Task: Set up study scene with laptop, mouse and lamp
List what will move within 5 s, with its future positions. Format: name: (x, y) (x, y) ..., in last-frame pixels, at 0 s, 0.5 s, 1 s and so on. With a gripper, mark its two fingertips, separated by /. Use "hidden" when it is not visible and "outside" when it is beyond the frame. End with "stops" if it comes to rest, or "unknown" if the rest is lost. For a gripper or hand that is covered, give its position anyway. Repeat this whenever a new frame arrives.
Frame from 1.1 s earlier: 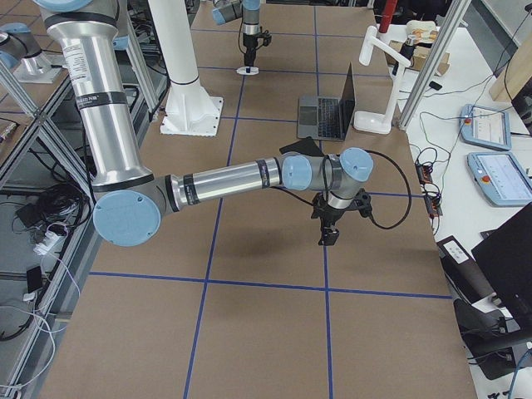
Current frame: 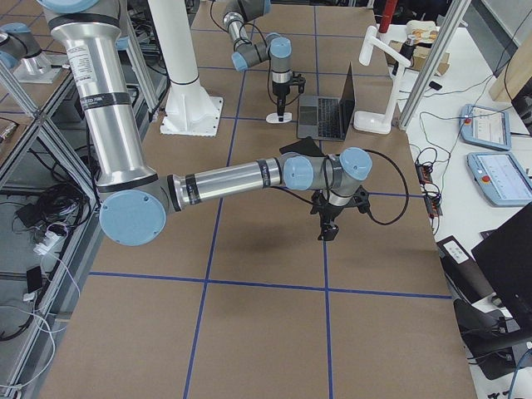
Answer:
white computer mouse: (279, 118) (288, 128) (298, 138) (307, 148) (305, 151) (302, 153) stops
robot's left gripper: (280, 111)/(279, 118) (298, 130)/(298, 138) (307, 139)/(308, 147) (308, 142)/(309, 150) (304, 145)/(304, 153) (302, 145)/(302, 154) (303, 141)/(304, 154) (312, 115)/(314, 126) (319, 68)/(317, 76) (323, 26)/(319, 33) (318, 10)/(314, 17)
robot's right gripper: (313, 214)/(321, 238) (312, 213)/(319, 237) (312, 212)/(319, 235) (312, 210)/(318, 234) (311, 210)/(318, 234) (311, 210)/(318, 234) (311, 209)/(318, 233) (314, 207)/(322, 230) (317, 208)/(325, 231) (322, 208)/(330, 231) (323, 213)/(331, 236)

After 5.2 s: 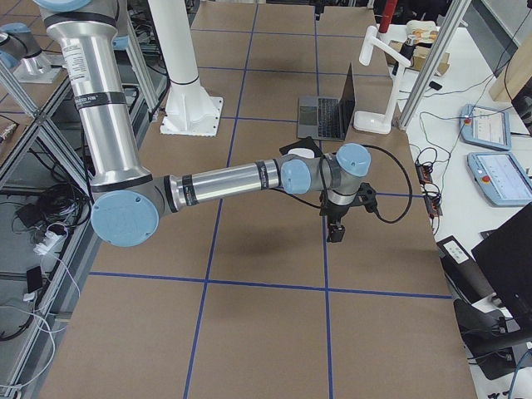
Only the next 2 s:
robot's right gripper: (323, 217)/(330, 241) (320, 225)/(327, 250) (321, 226)/(326, 251) (318, 220)/(322, 246) (312, 223)/(315, 249)

